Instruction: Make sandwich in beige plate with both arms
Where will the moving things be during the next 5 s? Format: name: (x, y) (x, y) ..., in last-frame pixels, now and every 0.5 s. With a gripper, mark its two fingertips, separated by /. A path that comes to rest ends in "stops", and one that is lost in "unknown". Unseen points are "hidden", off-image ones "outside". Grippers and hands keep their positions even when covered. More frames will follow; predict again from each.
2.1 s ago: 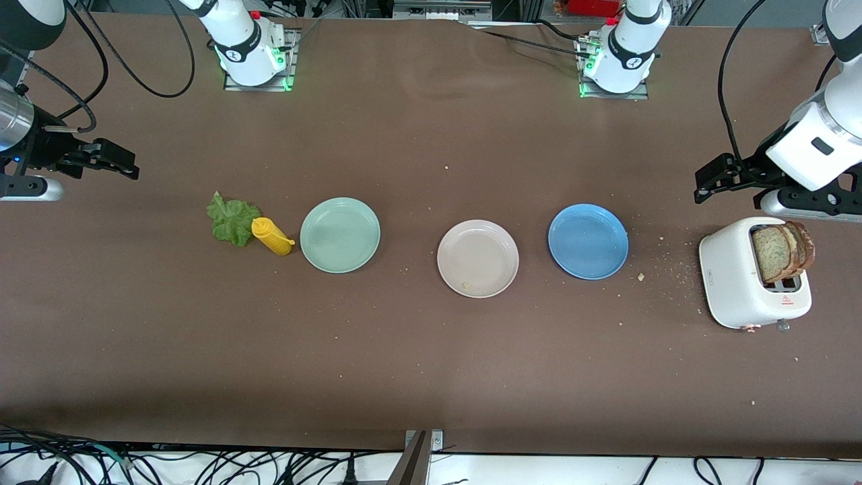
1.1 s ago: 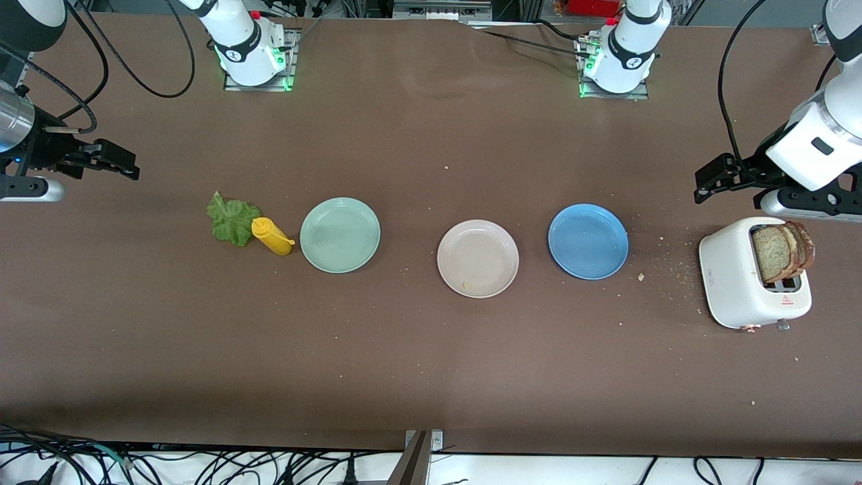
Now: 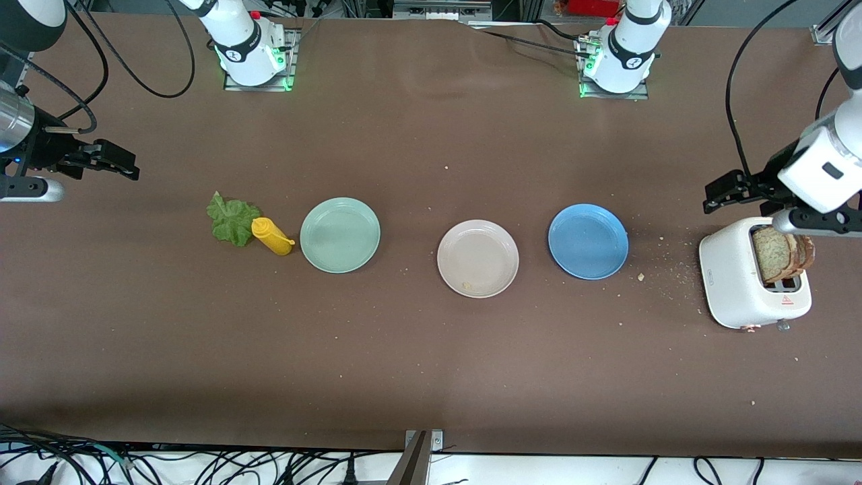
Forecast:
bread slice: (766, 255) (766, 255) (766, 255) (766, 255) (766, 255) (767, 254) (767, 252) (778, 242) (733, 237) (602, 227) (506, 223)
robot's left gripper: (707, 208)/(760, 211) (745, 232)/(796, 236) (776, 245)/(829, 250) (766, 261)/(814, 265) (758, 256)/(801, 260) (752, 252)/(791, 255) (770, 251)/(777, 252) (800, 236)/(804, 236) (758, 224)/(763, 225) (610, 215)/(614, 216) (511, 218)/(514, 218)

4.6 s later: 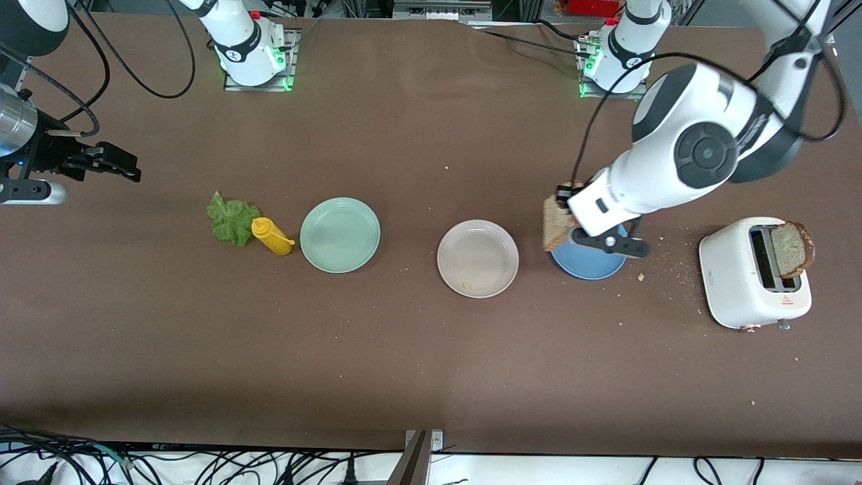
bread slice: (560, 222) (486, 224) (468, 228) (464, 239) (465, 243) (469, 246) (475, 249) stops
robot's left gripper: (569, 209)/(574, 210) (493, 221)/(496, 221) (475, 226)/(478, 227) (473, 238)/(476, 240) (471, 237)/(481, 245) (476, 235)/(499, 254) (500, 223)/(531, 243) (567, 226)/(612, 240) (655, 213)/(708, 219) (662, 202)/(716, 207) (683, 204)/(736, 211)

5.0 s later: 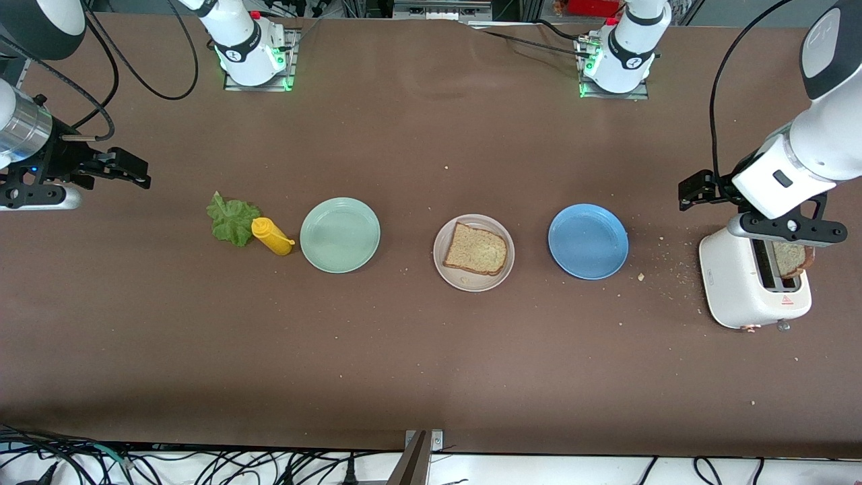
robot's left gripper: (683, 204)/(737, 211) (677, 198)/(730, 205) (668, 181)/(721, 189) (674, 182)/(727, 189) (680, 183)/(734, 189) stops

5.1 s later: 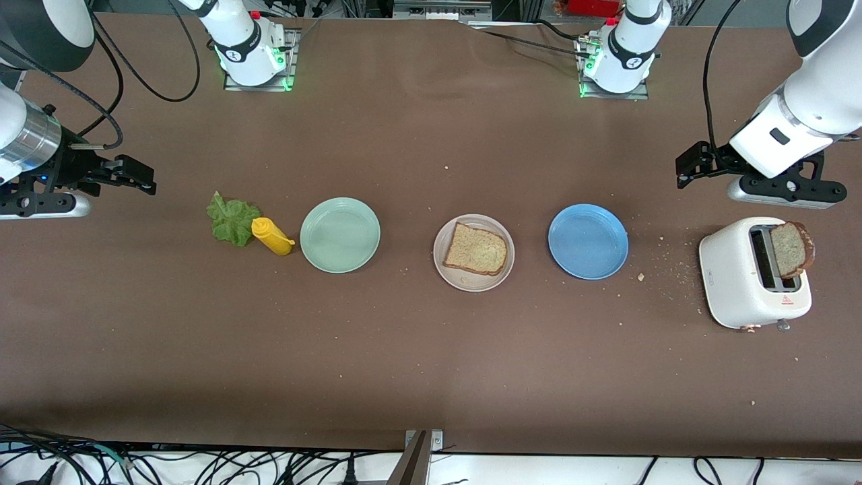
robot's right gripper: (100, 191)/(151, 190) (98, 191)/(150, 190) (96, 193)/(148, 191) (97, 202)/(142, 183) (148, 217)/(171, 180) (192, 231)/(204, 190) (212, 246)/(219, 208) (237, 248)/(242, 213) (254, 250)/(257, 215) (265, 251)/(267, 216) (275, 252)/(277, 220)

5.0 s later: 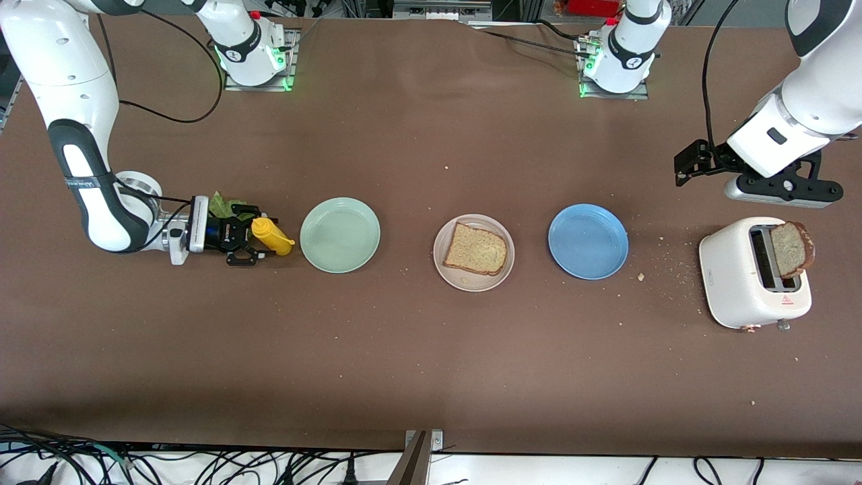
yellow mustard bottle: (272, 236) (274, 237) (282, 239) (297, 243) (312, 246) (336, 230) (360, 213) (381, 196) (404, 190) (427, 197) (425, 217)
robot's right gripper: (276, 252)/(278, 221) (284, 241)/(285, 231) (274, 240)/(274, 236) (275, 238)/(275, 234) (309, 236)/(310, 234) (340, 220)/(342, 218) (376, 208)/(377, 206) (376, 204)/(377, 202) (399, 197)/(398, 195) (427, 203)/(426, 202) (425, 225)/(424, 224)

